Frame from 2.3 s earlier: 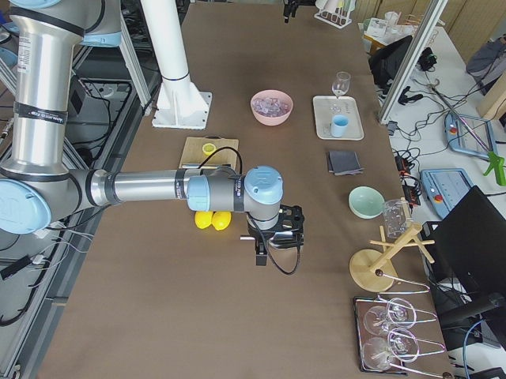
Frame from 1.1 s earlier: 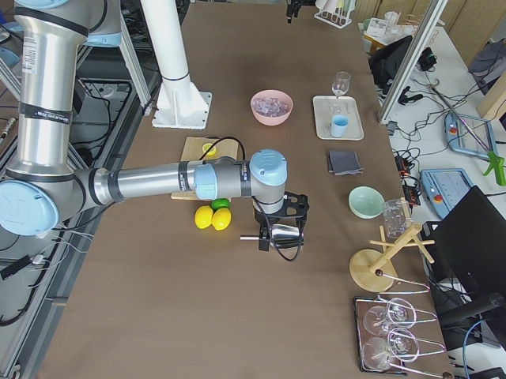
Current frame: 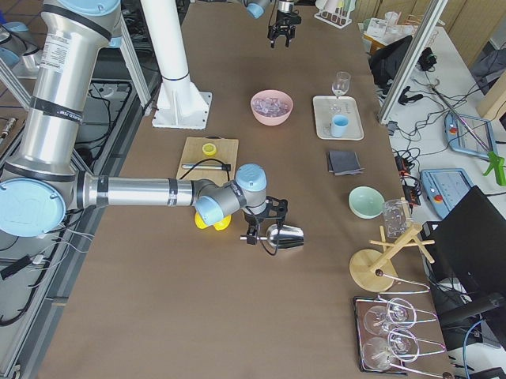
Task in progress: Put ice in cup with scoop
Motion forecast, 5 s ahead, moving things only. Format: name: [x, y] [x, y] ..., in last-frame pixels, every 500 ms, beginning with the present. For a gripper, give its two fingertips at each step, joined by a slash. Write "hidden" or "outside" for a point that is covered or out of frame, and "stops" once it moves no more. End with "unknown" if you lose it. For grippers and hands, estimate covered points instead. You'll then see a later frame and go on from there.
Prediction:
metal scoop: [279, 237] [279, 237] [279, 237] [279, 236] [283, 229] [286, 221] [290, 210] [296, 177] [301, 145] [287, 129] [272, 112]
robot's left gripper: [287, 48]/[273, 49] [280, 68]/[265, 68] [278, 82]/[262, 81] [273, 91]/[257, 91] [275, 94]/[258, 95] [282, 95]/[266, 96] [286, 96]/[269, 96] [282, 98]/[265, 97] [279, 99]/[262, 98] stops
robot's right gripper: [259, 220]/[255, 241] [254, 224]/[250, 244] [250, 227]/[249, 242] [247, 230]/[246, 244] [247, 234]/[246, 244] [246, 235]/[246, 240] [257, 209]/[257, 214] [271, 183]/[273, 187] [275, 158]/[279, 162] [267, 129]/[271, 131] [252, 111]/[257, 112]

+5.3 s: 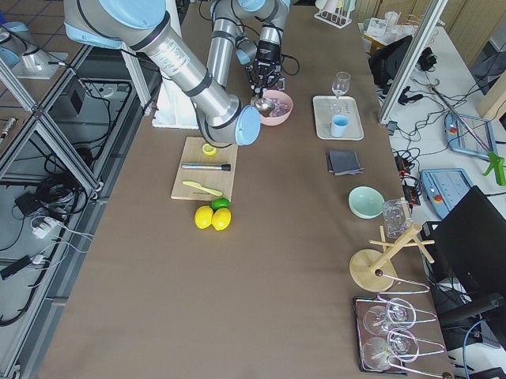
metal scoop: [263, 102] [266, 95] [267, 97] [268, 100] [268, 103] [269, 106] [269, 107] [269, 108] stops
robot's right gripper: [254, 98]/[259, 99] [259, 87]/[264, 88] [262, 89]/[267, 90] [264, 96]/[269, 96] [264, 101]/[269, 101] [264, 106]/[269, 106] [262, 111]/[267, 111] [259, 116]/[264, 116] [259, 116]/[263, 116] [259, 119]/[263, 120] [261, 121]/[265, 122]

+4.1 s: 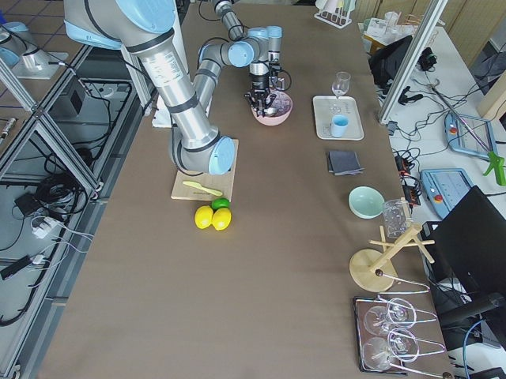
metal scoop: [269, 110] [271, 109] [273, 109] [275, 108] [276, 104] [278, 100] [286, 100] [302, 104] [319, 108] [330, 114] [332, 119]
robot's right gripper: [258, 117]/[263, 117] [260, 120]/[264, 120] [261, 122]/[265, 122] [262, 123]/[266, 124] [264, 118]/[268, 119] [262, 118]/[266, 120] [263, 117]/[266, 119] [273, 120]/[276, 123] [293, 120]/[295, 123] [307, 126]/[310, 129] [303, 127]/[306, 130]

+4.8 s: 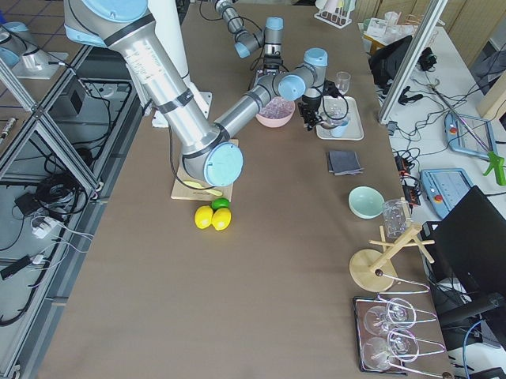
metal scoop: [333, 119] [331, 118] [329, 117] [328, 116] [331, 114] [334, 112] [334, 112] [331, 113] [328, 115] [324, 146] [318, 174]
robot's left gripper: [279, 93]/[262, 93] [284, 88]/[266, 88] [286, 77]/[269, 78] [289, 62]/[275, 63] [290, 47]/[280, 49] [303, 23]/[296, 27] outside outside stops
robot's right gripper: [306, 127]/[309, 130] [301, 125]/[304, 128] [304, 122]/[307, 125] [309, 121]/[312, 123] [310, 116]/[313, 119] [317, 115]/[321, 117] [318, 114]/[321, 116] [316, 110]/[319, 113] [311, 114]/[315, 116] [301, 140]/[304, 143] [278, 185]/[279, 190]

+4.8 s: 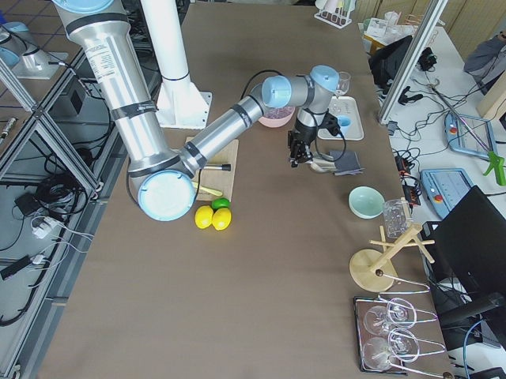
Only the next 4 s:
metal scoop: [321, 163] [314, 189] [307, 214] [301, 238] [300, 236] stops
robot's right gripper: [290, 164]/[292, 168] [263, 208]/[263, 213] [260, 233]/[260, 238] [265, 231]/[265, 236] [267, 228]/[267, 233] [268, 219]/[268, 232] [267, 214]/[269, 238] [262, 227]/[264, 254] [256, 235]/[259, 263]

